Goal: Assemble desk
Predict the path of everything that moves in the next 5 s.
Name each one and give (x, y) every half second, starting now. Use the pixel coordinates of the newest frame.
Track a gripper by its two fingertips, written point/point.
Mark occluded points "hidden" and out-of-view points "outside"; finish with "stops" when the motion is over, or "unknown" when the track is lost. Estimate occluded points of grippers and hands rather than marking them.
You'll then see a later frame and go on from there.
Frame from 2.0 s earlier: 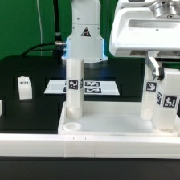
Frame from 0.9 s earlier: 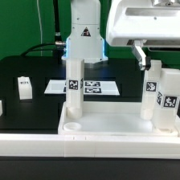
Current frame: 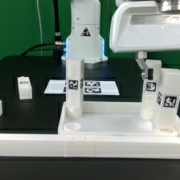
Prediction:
white desk leg: (167, 99) (167, 99) (167, 99) (168, 99) (165, 100) (164, 100) (165, 100) stops
gripper: (153, 79)/outside (148, 82)/outside (161, 82)/(178, 82) (161, 82)/(178, 82) (158, 82)/(175, 83) (158, 82)/(171, 83) (153, 81)/(174, 84) (146, 82)/outside (150, 83)/outside (151, 83)/outside (161, 83)/(178, 84)

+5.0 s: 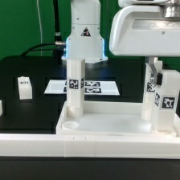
gripper: (161, 83)/(178, 84) (160, 84)/(178, 85) (157, 84)/(172, 85) (158, 83)/(169, 86) (153, 82)/(175, 88) (151, 80)/outside (146, 82)/outside (147, 84)/outside (157, 85)/(174, 85) (157, 85)/(174, 86) (156, 85)/(173, 87)

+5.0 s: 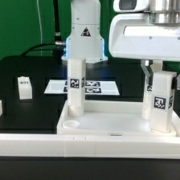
white desk leg: (163, 101) (165, 102) (167, 102) (167, 102) (167, 102) (167, 102) (165, 102) (165, 102) stops
gripper: (156, 85)/(173, 87) (161, 85)/(173, 88) (165, 85)/(173, 88) (158, 83)/outside (152, 84)/outside (148, 86)/outside (155, 86)/(178, 87) (158, 86)/(175, 87) (157, 86)/(174, 87) (160, 85)/(173, 88) (162, 85)/(171, 88)

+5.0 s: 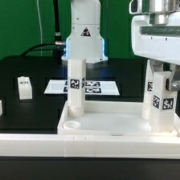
white desk leg: (163, 102) (165, 102) (165, 102) (165, 102) (165, 102) (163, 102) (159, 102) (139, 101) (131, 101) (136, 101) (136, 101)
white desk top with legs: (120, 118) (120, 118) (120, 118) (120, 118) (120, 118) (118, 118) (116, 117) (108, 114) (106, 114) stops
gripper: (162, 85)/(171, 88) (152, 83)/outside (150, 84)/outside (148, 85)/outside (147, 85)/outside (157, 86)/(173, 86) (155, 85)/(173, 86) (138, 84)/(155, 87) (123, 82)/(143, 88) (121, 67)/(154, 73) (106, 57)/(138, 61)

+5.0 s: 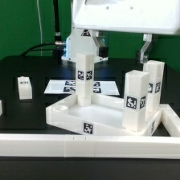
gripper: (106, 57)/(138, 61) (79, 58)/(111, 61) (51, 69)/(82, 74) (20, 70)/(52, 76) (9, 72)/(40, 77) (11, 75)/(41, 77) (9, 76)/(38, 76) (3, 81)/(32, 81) (5, 83)/(33, 81) (6, 83)/(34, 82) (8, 85)/(35, 84)

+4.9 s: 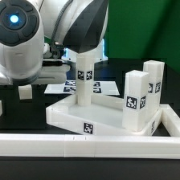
white desk leg: (25, 88) (25, 88) (25, 88) (25, 88) (25, 88) (26, 85) (30, 75) (29, 73) (29, 65) (33, 63) (31, 64)
gripper: (8, 85)/(35, 84) (8, 88)/(34, 87) (10, 86)/(35, 85) (10, 89)/(36, 88) (12, 90)/(36, 89) (18, 89)/(30, 89) (23, 71)/(35, 71) (24, 70)/(37, 70) (20, 62)/(33, 62) (29, 51)/(44, 51) (23, 49)/(38, 50)

